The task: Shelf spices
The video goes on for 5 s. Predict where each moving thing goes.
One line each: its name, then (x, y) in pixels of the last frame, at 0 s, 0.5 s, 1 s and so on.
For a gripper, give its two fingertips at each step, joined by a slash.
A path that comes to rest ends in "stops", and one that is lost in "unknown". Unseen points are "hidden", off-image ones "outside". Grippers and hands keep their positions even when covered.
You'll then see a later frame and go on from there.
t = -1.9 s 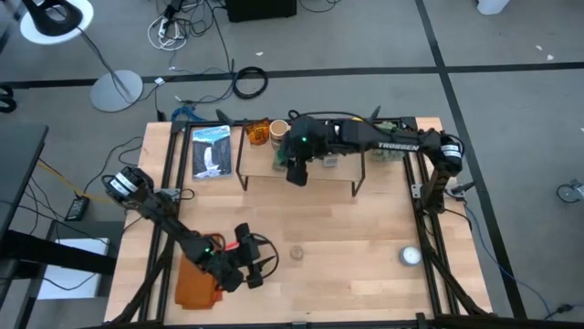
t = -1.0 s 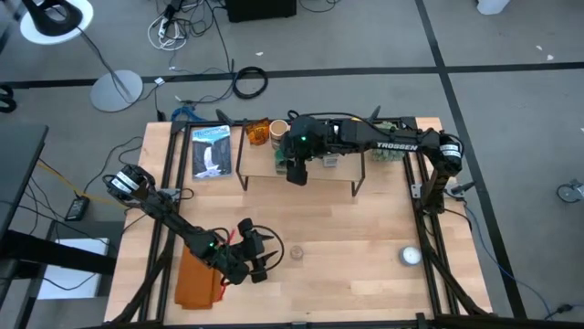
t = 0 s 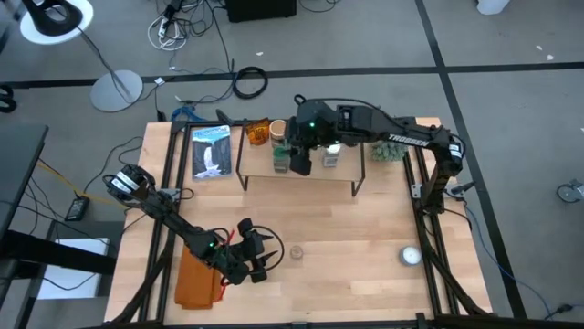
robot's left gripper: (274, 238)/(278, 251) (274, 238)/(278, 251) (274, 238)/(278, 251) (275, 236)/(280, 250) (275, 237)/(279, 250) (275, 237)/(279, 250) (275, 237)/(279, 250) (275, 237)/(279, 250) (275, 237)/(279, 250) (273, 240)/(276, 254) (258, 242)/(256, 255)
robot's right gripper: (283, 152)/(286, 137) (321, 196)/(323, 180) (336, 261)/(337, 247) (317, 272)/(316, 259) (297, 260)/(297, 248) (295, 256)/(294, 244) (297, 253)/(296, 238) (292, 266)/(288, 242) (283, 265)/(280, 241) (283, 255)/(284, 231) (282, 252)/(284, 228)

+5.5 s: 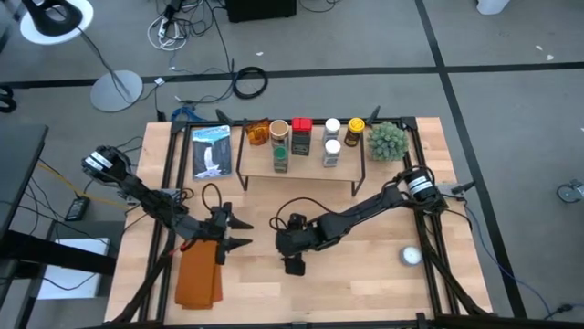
small clear spice jar: hidden hidden hidden hidden hidden hidden hidden hidden (348, 181) (346, 166) (347, 159)
robot's right gripper: (282, 259)/(285, 236) (284, 250)/(285, 240) (301, 239)/(301, 233) (295, 241)/(295, 237) (291, 238)/(291, 225) (294, 249)/(294, 234) (293, 237)/(294, 225) (326, 209)/(331, 197) (342, 179)/(351, 170) (339, 162)/(348, 156) (339, 157)/(349, 151)

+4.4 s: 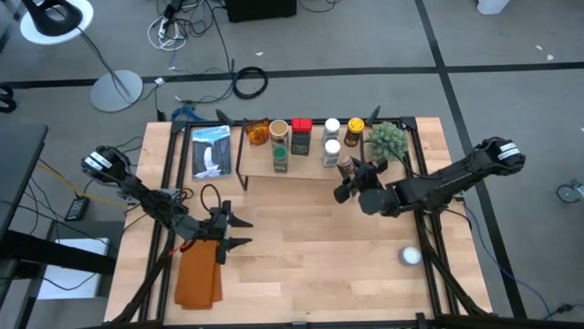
robot's left gripper: (253, 226)/(252, 240) (253, 226)/(252, 240) (253, 226)/(252, 240) (253, 226)/(252, 240) (253, 226)/(252, 240) (253, 226)/(252, 240) (253, 226)/(252, 240) (253, 226)/(252, 240) (253, 226)/(252, 240) (253, 230)/(252, 242) (246, 233)/(239, 246)
robot's right gripper: (338, 165)/(348, 158) (339, 157)/(349, 151) (338, 158)/(348, 152) (343, 156)/(352, 150) (344, 153)/(352, 147) (344, 154)/(352, 148) (342, 155)/(352, 147) (344, 152)/(355, 143) (343, 201)/(343, 200) (354, 250)/(353, 247) (361, 242)/(359, 239)

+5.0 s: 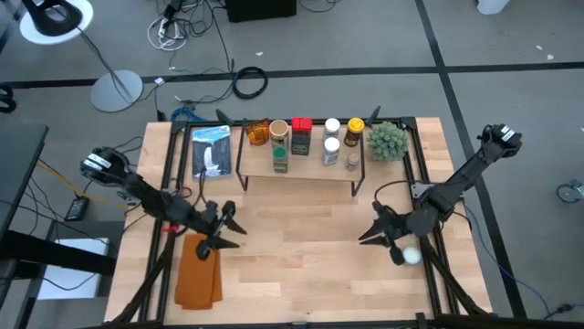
robot's left gripper: (246, 234)/(239, 246) (246, 222)/(236, 233) (247, 188)/(243, 200) (240, 190)/(233, 202) (247, 175)/(244, 187) (248, 167)/(249, 179) (236, 173)/(237, 186) (228, 177)/(229, 190) (229, 189)/(227, 202) stops
robot's right gripper: (360, 243)/(359, 240) (370, 217)/(370, 214) (373, 214)/(372, 211) stops

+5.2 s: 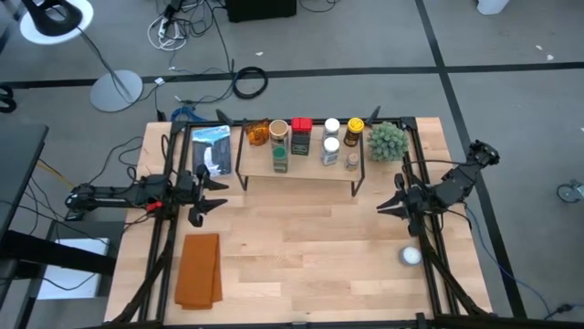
robot's right gripper: (377, 211)/(377, 208) (374, 205)/(373, 202) (372, 198)/(371, 195) (367, 199)/(366, 196) (366, 201)/(366, 198) (366, 201)/(366, 198) (365, 196)/(365, 193) stops

